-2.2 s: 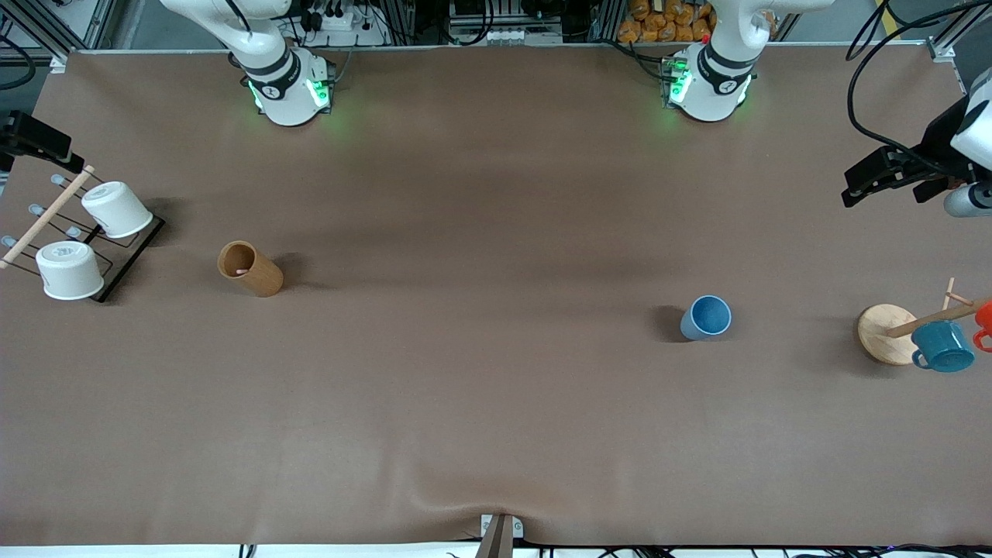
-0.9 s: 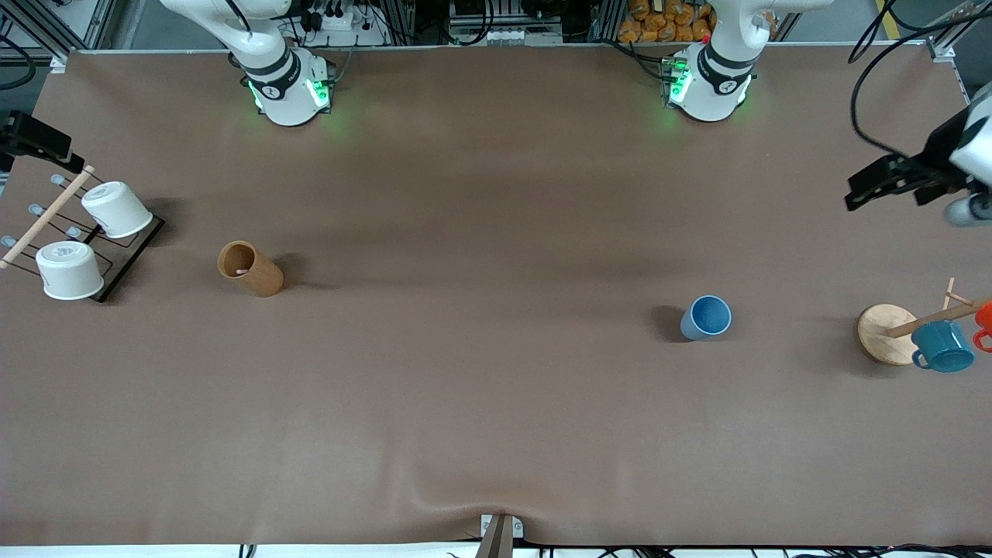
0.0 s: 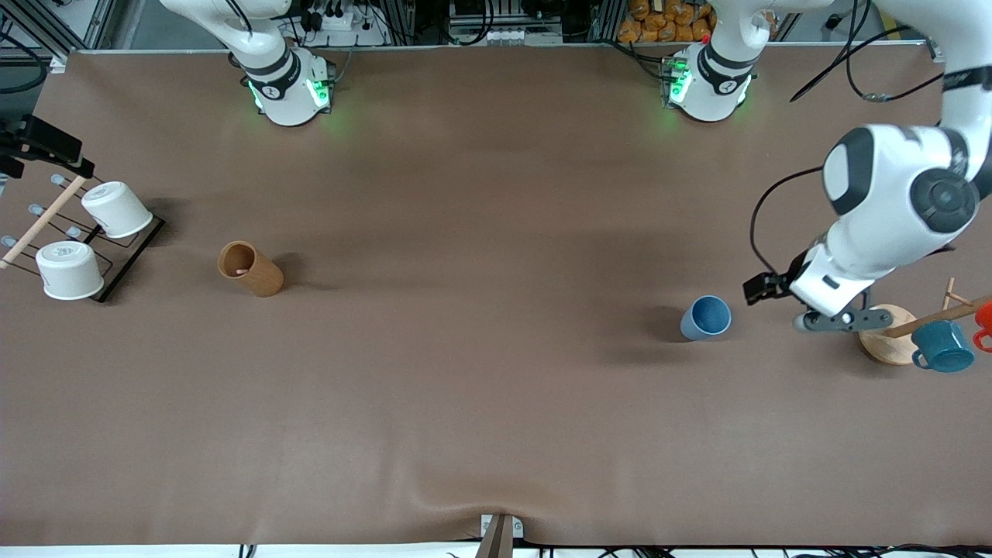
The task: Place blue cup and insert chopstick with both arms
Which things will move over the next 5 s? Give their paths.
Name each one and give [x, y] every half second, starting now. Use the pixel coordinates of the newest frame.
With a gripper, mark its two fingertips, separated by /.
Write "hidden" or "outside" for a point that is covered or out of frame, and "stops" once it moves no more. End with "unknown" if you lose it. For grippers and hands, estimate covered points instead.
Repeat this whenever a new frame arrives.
blue cup: [705, 318] [705, 318] [704, 318] [701, 317] [620, 305] [539, 293] [491, 280] [485, 277] stops
robot's left gripper: [751, 300]/[800, 298] [722, 313]/[767, 311] [715, 313]/[742, 312] [721, 317]/[723, 317] [665, 319]/[668, 319] [557, 292]/[559, 292] [507, 278]/[509, 278] [499, 274]/[504, 274] [477, 273]/[509, 276] [494, 274]/[543, 276] [601, 284]/[655, 275]
robot's right gripper: [26, 172]/[91, 172] [47, 176]/[110, 172] [64, 191]/[124, 188] [143, 226]/[197, 219] [186, 264]/[235, 259] [210, 285]/[260, 276] [232, 287]/[281, 273] [211, 288]/[256, 268] [217, 289]/[260, 269] [226, 285]/[253, 272] [225, 282]/[250, 271]

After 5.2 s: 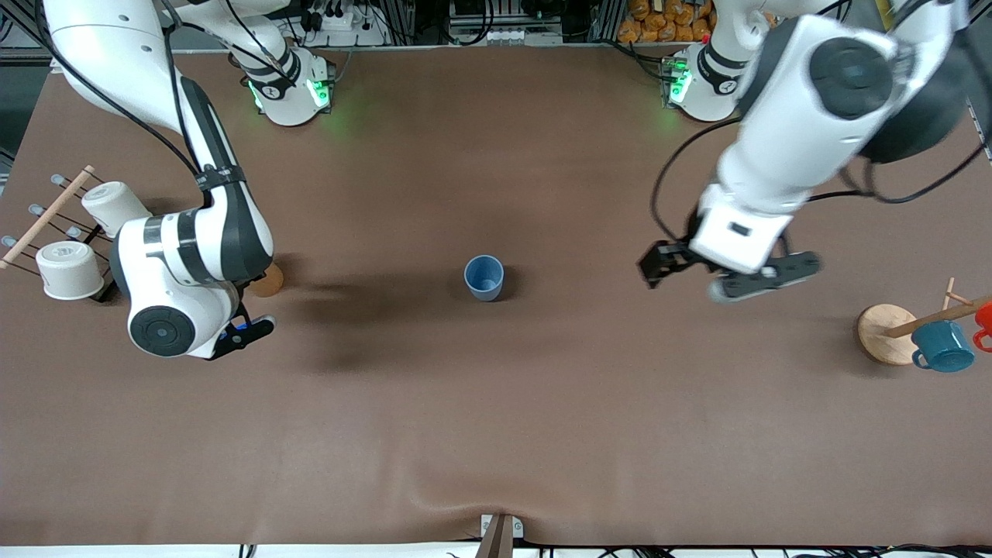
pink chopstick: hidden hidden hidden hidden [248, 249] [260, 258] [290, 273] [397, 275] [448, 272] [470, 268] [475, 271]
robot's left gripper: [651, 282]/[705, 267] [740, 271]/[793, 250] [791, 262]/[851, 247] [855, 230]/[921, 221] [854, 219]/[920, 212] stops
robot's right gripper: [225, 281]/[250, 269] [238, 274]/[242, 272] [234, 271]/[239, 269] [231, 256]/[235, 254] [206, 251]/[211, 249] [191, 242]/[196, 240] [261, 267]/[265, 264] [387, 260]/[392, 257] [435, 256]/[439, 254] [456, 244]/[461, 241] [462, 245]/[467, 243]

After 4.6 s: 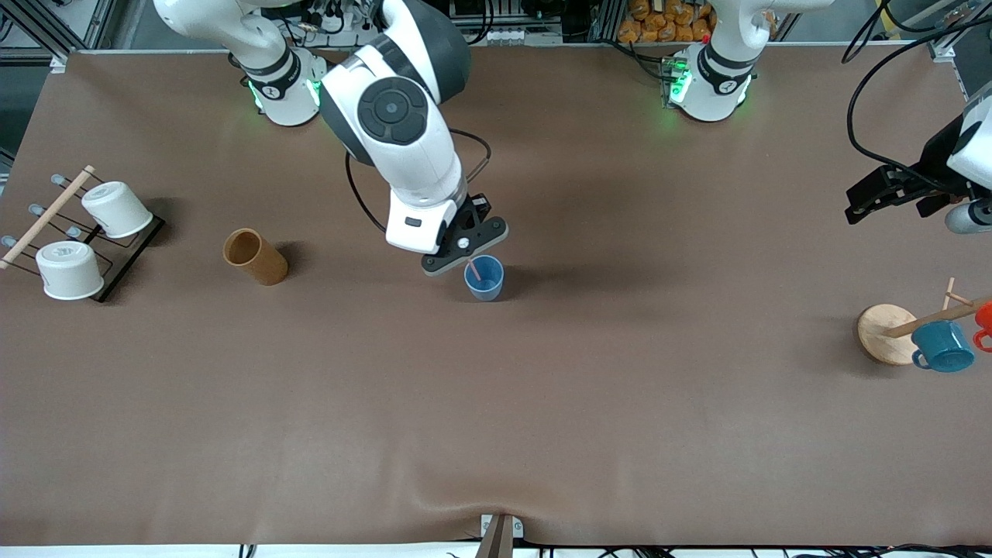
robot's left gripper: [852, 218]/[918, 211] [852, 218]/[918, 211] [852, 218]/[918, 211] [852, 218]/[918, 211] [852, 218]/[918, 211] [853, 218]/[919, 211] [856, 217]/[922, 209] [856, 214]/[922, 206] [859, 207]/[925, 200] [859, 206]/[925, 198] [866, 205]/[933, 197]
robot's right gripper: [459, 243]/[463, 240] [463, 247]/[467, 244] [467, 251]/[472, 249] [468, 256]/[472, 253] [459, 262]/[485, 246] [452, 264]/[492, 240] [366, 286]/[418, 268] [179, 283]/[240, 271] [38, 213]/[102, 207] [38, 169]/[101, 173] [34, 164]/[97, 167]

